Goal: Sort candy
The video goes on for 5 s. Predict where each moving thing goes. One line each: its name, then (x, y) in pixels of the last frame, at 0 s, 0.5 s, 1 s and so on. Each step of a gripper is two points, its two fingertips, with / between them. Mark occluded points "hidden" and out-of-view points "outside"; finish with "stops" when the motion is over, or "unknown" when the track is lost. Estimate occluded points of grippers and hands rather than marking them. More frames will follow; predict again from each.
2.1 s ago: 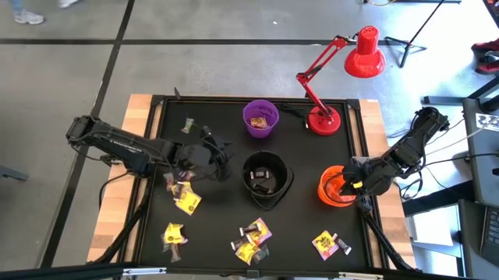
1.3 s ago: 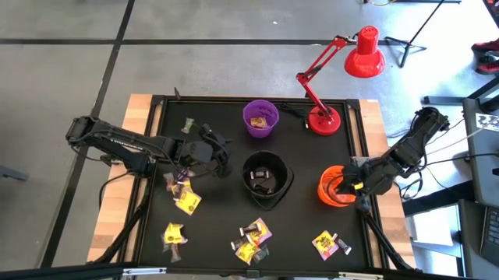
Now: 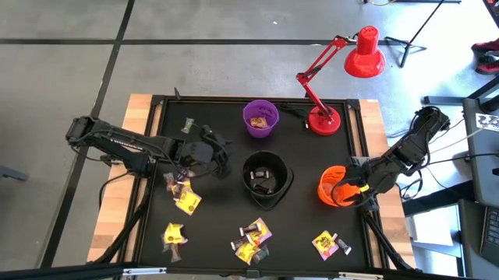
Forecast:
clear-wrapped green candy: (188, 125) hidden hidden hidden hidden hidden (207, 120) (228, 145) (237, 159) (246, 166) (254, 173)
left gripper: (233, 141)/(235, 152) (221, 128)/(223, 139) (202, 119)/(205, 133) (189, 118)/(195, 133) (186, 119)/(192, 133) (186, 124)/(190, 129) (204, 118)/(206, 121) (228, 147)/(228, 150) (238, 163)/(237, 165) (246, 169)/(245, 172) (253, 175)/(253, 178)
right gripper: (337, 184)/(345, 199) (324, 181)/(339, 199) (326, 181)/(335, 198) (327, 182)/(333, 198) (327, 182)/(333, 198) (327, 182)/(333, 198) (327, 182)/(333, 198) (320, 182)/(330, 198) (301, 150)/(295, 165) (285, 150)/(279, 166) (270, 150)/(264, 166)

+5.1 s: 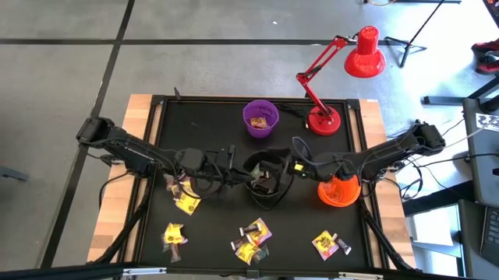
clear-wrapped green candy: (256, 174) (255, 177) (255, 178) (255, 177) (254, 176) (254, 175) (255, 177) (291, 173) (327, 179) (330, 183) (333, 186)
left gripper: (255, 177)/(254, 180) (254, 176)/(253, 179) (253, 176)/(253, 179) (253, 175)/(253, 178) (253, 175)/(253, 178) (253, 173)/(253, 178) (251, 170)/(249, 181) (245, 160)/(245, 170) (246, 160)/(246, 170) (242, 155)/(243, 165) (238, 151)/(241, 161)
right gripper: (267, 150)/(261, 166) (261, 159)/(259, 177) (259, 163)/(257, 182) (256, 166)/(255, 181) (254, 170)/(253, 178) (252, 173)/(252, 176) (253, 173)/(253, 176) (286, 170)/(286, 173) (323, 175)/(324, 178) (331, 178)/(332, 181) (337, 180)/(338, 183)

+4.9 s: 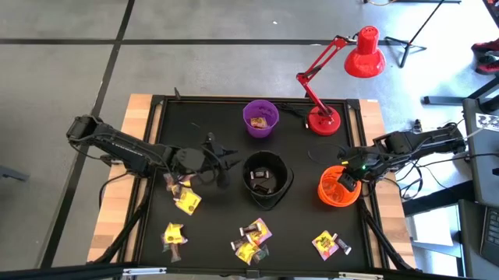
right gripper: (337, 180)/(338, 183) (337, 182)/(338, 185) (337, 185)/(338, 187) (335, 185)/(337, 191) (331, 182)/(336, 194) (327, 176)/(332, 191) (310, 165)/(312, 181) (291, 162)/(291, 178) (284, 175)/(286, 189) (298, 201)/(306, 214) (311, 223)/(321, 235)

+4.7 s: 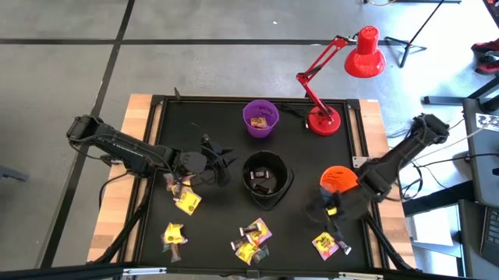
yellow and pink candy packet: (325, 245) (325, 245) (325, 245) (325, 245) hidden hidden hidden (276, 247) (264, 233) (265, 202) (270, 142)
right gripper: (306, 211)/(316, 223) (313, 232)/(325, 243) (315, 236)/(326, 247) (317, 238)/(327, 250) (315, 241)/(322, 250) (312, 245)/(316, 250) (299, 246)/(301, 249) (273, 242)/(274, 245) (260, 228)/(262, 231) (262, 197)/(263, 200) (269, 139)/(269, 142)

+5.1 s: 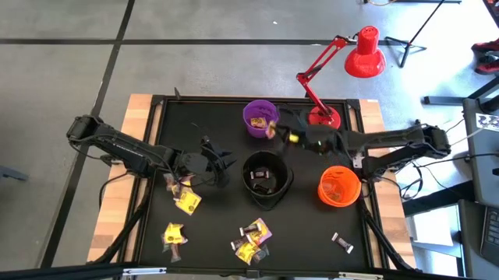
yellow and pink candy packet: (271, 130) (270, 110) (269, 120) stops
brown mini chocolate bar: (342, 243) (342, 243) (342, 243) (342, 243) (342, 243) (342, 243) hidden (326, 243) (312, 240) (306, 239) hidden
right gripper: (271, 127)/(270, 130) (270, 107)/(268, 110) (274, 114)/(272, 125) (294, 163)/(297, 174) (317, 212)/(323, 222) (331, 236)/(338, 245) (332, 240)/(338, 247) (324, 240)/(329, 245) (312, 229)/(317, 237) (303, 228)/(310, 238) (302, 233)/(308, 243)

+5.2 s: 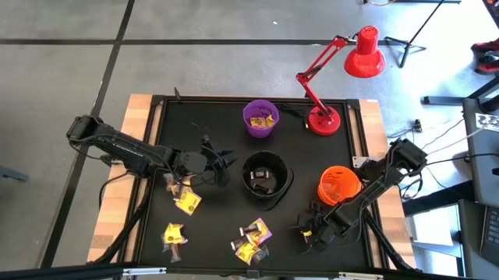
left gripper: (233, 150)/(237, 159) (234, 150)/(237, 159) (234, 151)/(238, 159) (235, 151)/(238, 159) (235, 151)/(238, 159) (235, 154)/(238, 162) (231, 158)/(233, 168) (220, 162)/(220, 174) (194, 169)/(191, 181) (188, 168)/(185, 180) (186, 172)/(183, 178)
right gripper: (302, 234)/(309, 243) (290, 222)/(295, 229) (278, 210)/(281, 215) (269, 194)/(270, 198) (266, 177)/(266, 181) (264, 169)/(265, 178) (274, 169)/(274, 181) (288, 172)/(288, 184) (295, 177)/(296, 189) stops

